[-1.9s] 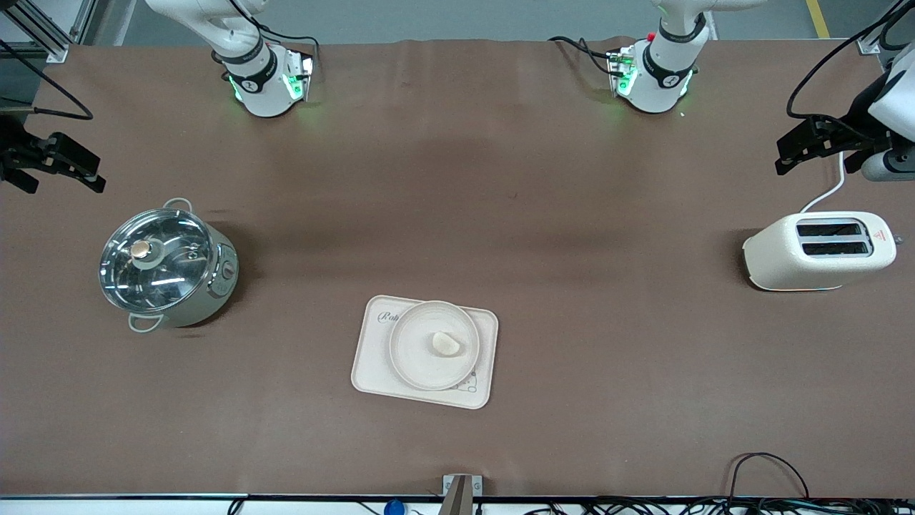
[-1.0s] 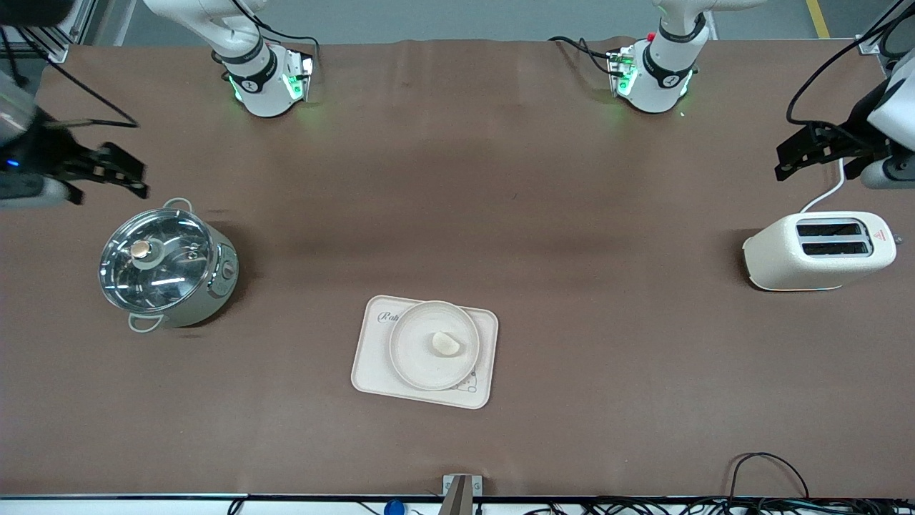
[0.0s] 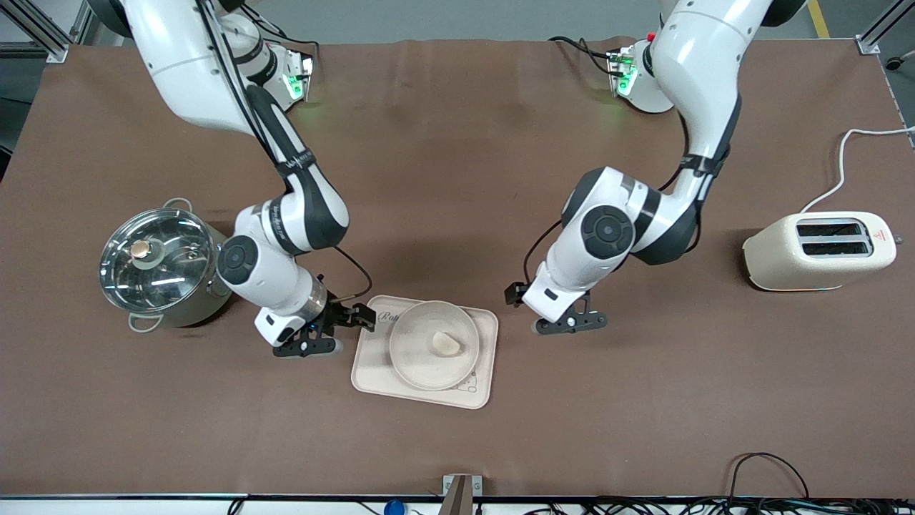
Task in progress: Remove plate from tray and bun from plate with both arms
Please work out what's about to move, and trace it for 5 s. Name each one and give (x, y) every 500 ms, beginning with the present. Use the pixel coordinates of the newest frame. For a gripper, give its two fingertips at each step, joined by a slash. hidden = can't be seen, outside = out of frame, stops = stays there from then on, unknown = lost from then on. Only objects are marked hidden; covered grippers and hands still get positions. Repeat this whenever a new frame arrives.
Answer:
round white plate: (433, 345) (433, 345) (435, 345) (436, 326) (447, 278) (464, 236) (466, 233) stops
small white bun: (446, 343) (446, 343) (448, 343) (449, 323) (459, 274) (474, 231) (477, 229) (480, 228) hidden hidden hidden
robot's left gripper: (516, 303)/(558, 299) (547, 328)/(588, 320) (569, 338)/(609, 330) (569, 337)/(609, 330) (568, 337)/(609, 329) (567, 337)/(608, 330) (567, 336)/(607, 330) (562, 335)/(604, 329) (520, 312)/(562, 305) (453, 264)/(494, 256) (450, 249)/(485, 235)
robot's right gripper: (333, 332)/(371, 328) (368, 341)/(402, 339) (394, 343)/(406, 343) (397, 341)/(398, 341) (406, 282)/(408, 281) (429, 235)/(431, 235) (420, 241)/(440, 236) (369, 289)/(403, 282) (256, 310)/(294, 305) (123, 262)/(171, 255) (50, 204)/(109, 199)

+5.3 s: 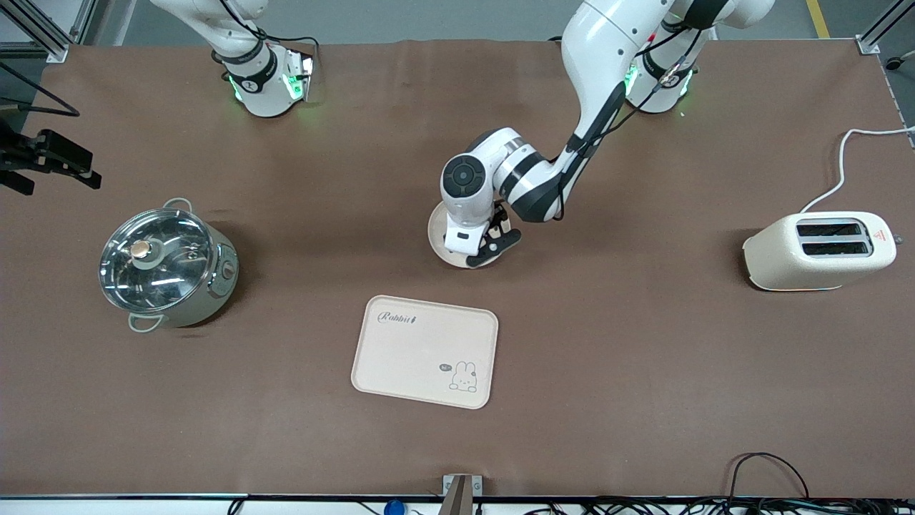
small white bun: hidden hidden hidden hidden hidden (616, 284) (659, 304) (649, 314) (642, 316) stops
robot's left gripper: (462, 246)/(492, 227) (464, 242)/(491, 222) (468, 240)/(488, 224) (474, 239)/(480, 234) (509, 257)/(517, 252) (622, 298)/(630, 294) (664, 316)/(675, 312) (647, 323)/(658, 319) (629, 321)/(643, 316) (624, 331)/(656, 319) (654, 333)/(696, 318)
robot's right gripper: (35, 189)/(97, 183) (19, 188)/(82, 184) (21, 185)/(80, 190) (14, 186)/(74, 189) (6, 186)/(67, 189) (5, 185)/(66, 189) (9, 186)/(71, 189) stops

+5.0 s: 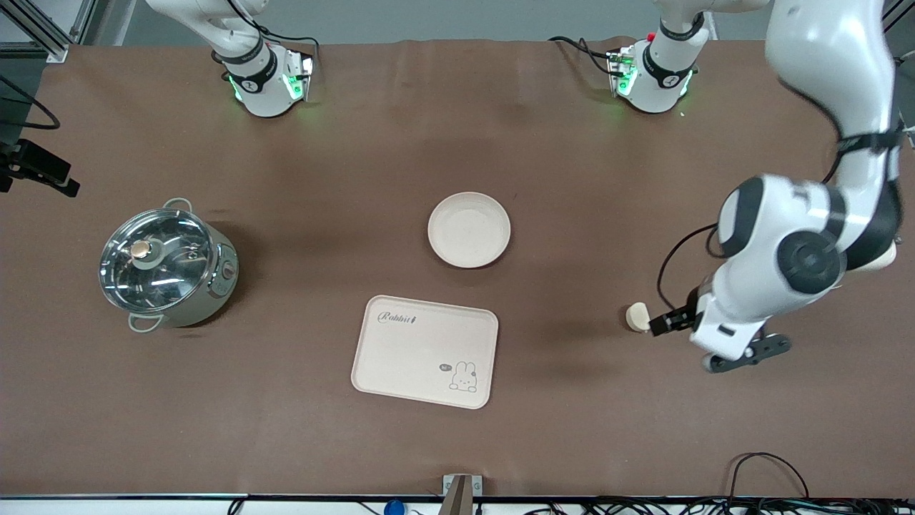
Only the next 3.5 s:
robot's left gripper: (659, 329)/(703, 315) (730, 268)/(786, 259) (782, 223)/(846, 222) (808, 172)/(876, 174) (793, 154)/(859, 156) (792, 162)/(857, 164) stops

